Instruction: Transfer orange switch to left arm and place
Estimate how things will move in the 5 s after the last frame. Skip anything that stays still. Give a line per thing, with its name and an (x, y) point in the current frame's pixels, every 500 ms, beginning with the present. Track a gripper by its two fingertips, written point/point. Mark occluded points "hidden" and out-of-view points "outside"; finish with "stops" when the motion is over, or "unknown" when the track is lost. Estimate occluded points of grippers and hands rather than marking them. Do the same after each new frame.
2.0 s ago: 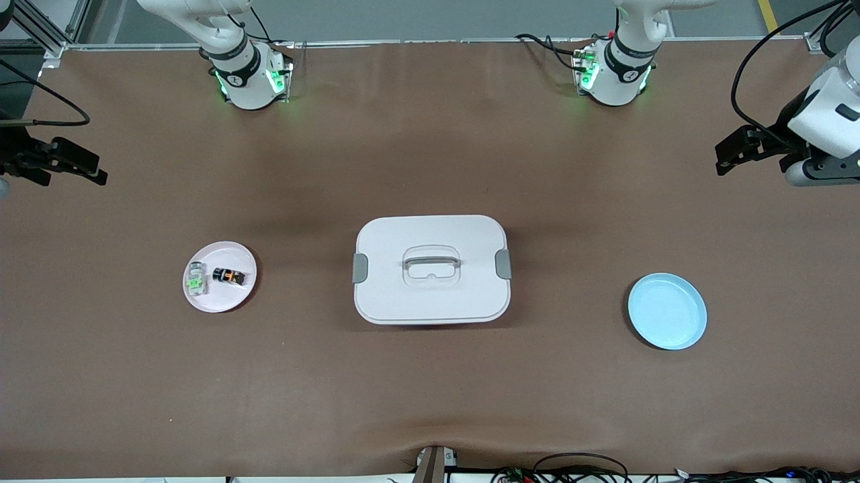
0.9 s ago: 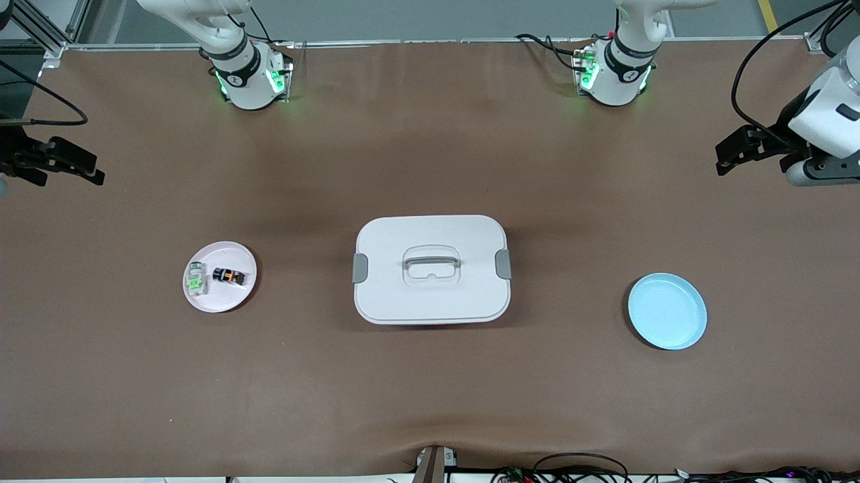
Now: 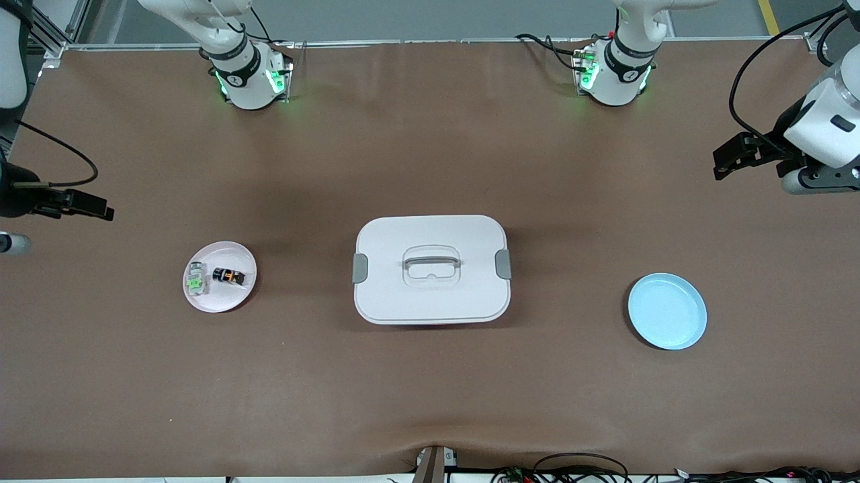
robot's right gripper: (62, 213)/(110, 215) (81, 233)/(128, 234) (122, 252)/(163, 254) (156, 270)/(193, 273) (179, 283)/(214, 288) (193, 286)/(227, 290) (199, 281)/(232, 286) (207, 279)/(240, 283) stops

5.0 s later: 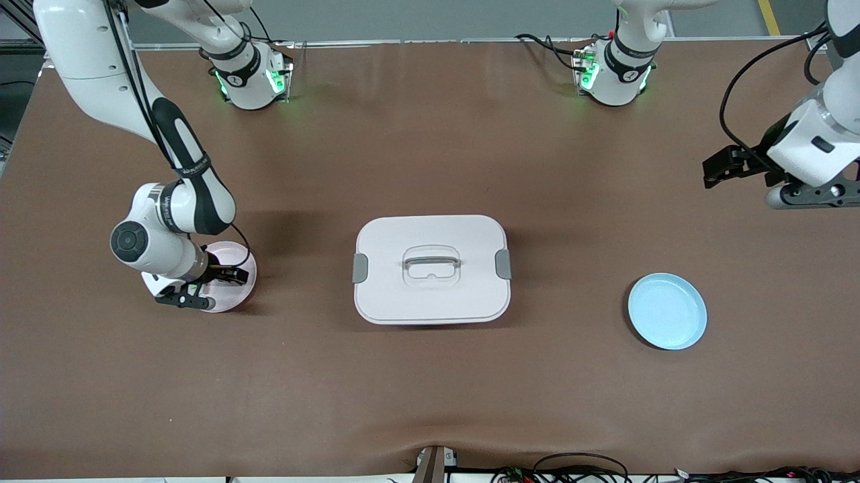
orange and black switch: (228, 276) (228, 276) hidden (265, 272) (345, 264) (399, 272) (449, 264) (481, 244) (508, 236) (511, 242) (517, 244)
robot's left gripper: (708, 183)/(764, 182) (679, 195)/(734, 197) (684, 197)/(740, 199) (709, 202)/(766, 201) (714, 203)/(770, 201) (716, 203)/(772, 201) (695, 207)/(747, 207) (623, 221)/(672, 228) (564, 234)/(604, 243) (529, 223)/(564, 231) (518, 218)/(549, 226)
robot's right gripper: (214, 276)/(243, 280) (220, 276)/(244, 279) (220, 266)/(244, 271) (249, 255)/(270, 269) (335, 240)/(355, 261) (396, 246)/(411, 272) (447, 244)/(458, 273) (481, 222)/(490, 254) (511, 212)/(512, 246) (519, 218)/(515, 254) (524, 221)/(520, 256)

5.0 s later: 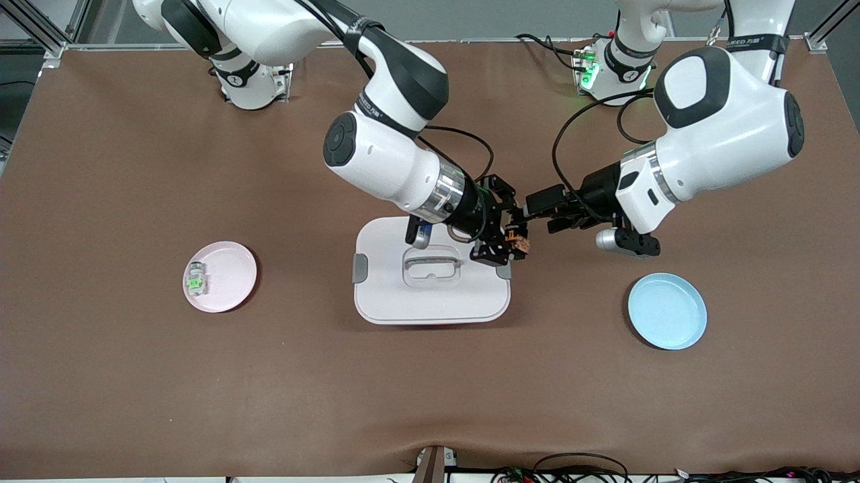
orange and black switch: (517, 244) (526, 235) (529, 232) (533, 234) (546, 240) (578, 254) (594, 263) hidden hidden hidden hidden
robot's left gripper: (516, 219)/(548, 227) (509, 225)/(538, 233) (508, 228)/(522, 232) (509, 228)/(522, 232) (517, 235)/(530, 239) (559, 251)/(573, 255) (588, 266)/(604, 271) (620, 274)/(635, 284) (653, 283)/(663, 296) (664, 288)/(671, 303) (661, 296)/(664, 311)
robot's right gripper: (525, 220)/(521, 256) (536, 212)/(532, 248) (539, 207)/(536, 243) (540, 208)/(537, 244) (539, 200)/(535, 248) (537, 203)/(534, 250) (502, 211)/(509, 256) (458, 216)/(476, 258) (368, 207)/(396, 242) (288, 220)/(326, 243) (209, 235)/(256, 242)

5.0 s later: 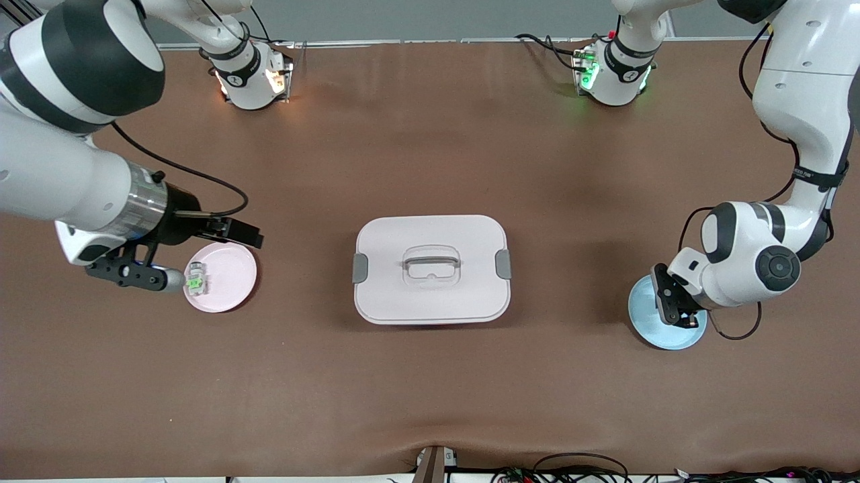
robot's left gripper: (661, 295)/(664, 310) (661, 304)/(664, 319) (660, 301)/(664, 322) (664, 297)/(672, 333) (665, 295)/(687, 330) (669, 289)/(704, 318) (677, 268)/(721, 279) (693, 242)/(740, 238) (710, 225)/(760, 220) (717, 208)/(771, 203) (715, 178)/(771, 174)
robot's right gripper: (213, 234)/(259, 242) (145, 255)/(195, 253) (101, 260)/(149, 261) (90, 258)/(139, 262) (81, 255)/(130, 260) (77, 252)/(125, 260) (81, 239)/(128, 253) (52, 238)/(103, 238) (57, 230)/(109, 229) (55, 217)/(108, 215) (53, 213)/(108, 210)

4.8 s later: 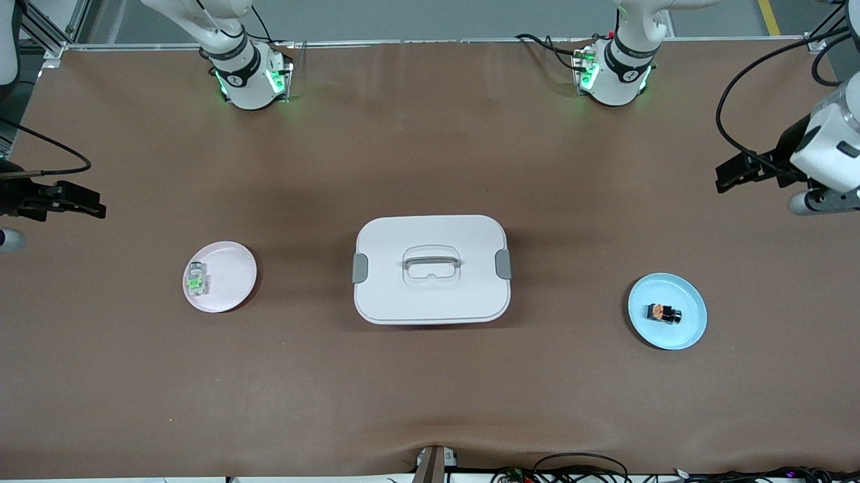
robot's left gripper: (720, 187)/(776, 182) (715, 169)/(770, 164) (720, 147)/(777, 143) (720, 146)/(777, 142) (722, 145)/(779, 141) (723, 146)/(780, 142) (722, 146)/(779, 142) (723, 146)/(780, 141) (724, 145)/(781, 141) (724, 146)/(781, 142) (721, 152)/(778, 148)
robot's right gripper: (48, 215)/(103, 213) (53, 203)/(107, 201) (44, 197)/(101, 195) (49, 196)/(101, 194) (45, 192)/(95, 193) (42, 193)/(92, 193) (32, 194)/(85, 195) stops

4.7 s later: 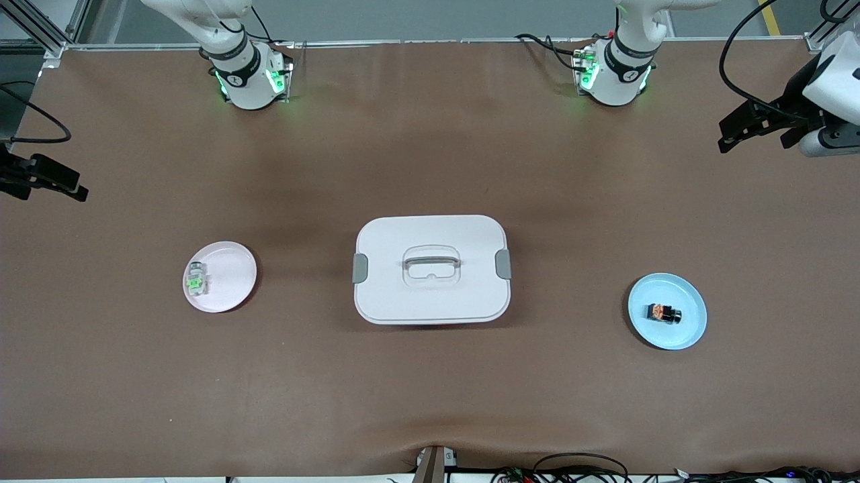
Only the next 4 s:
robot's right gripper: (31, 195)/(84, 196) (31, 194)/(84, 197) (34, 191)/(84, 199) (34, 191)/(85, 199) (36, 191)/(86, 199) (37, 191)/(87, 199) (56, 191)/(108, 195) stops

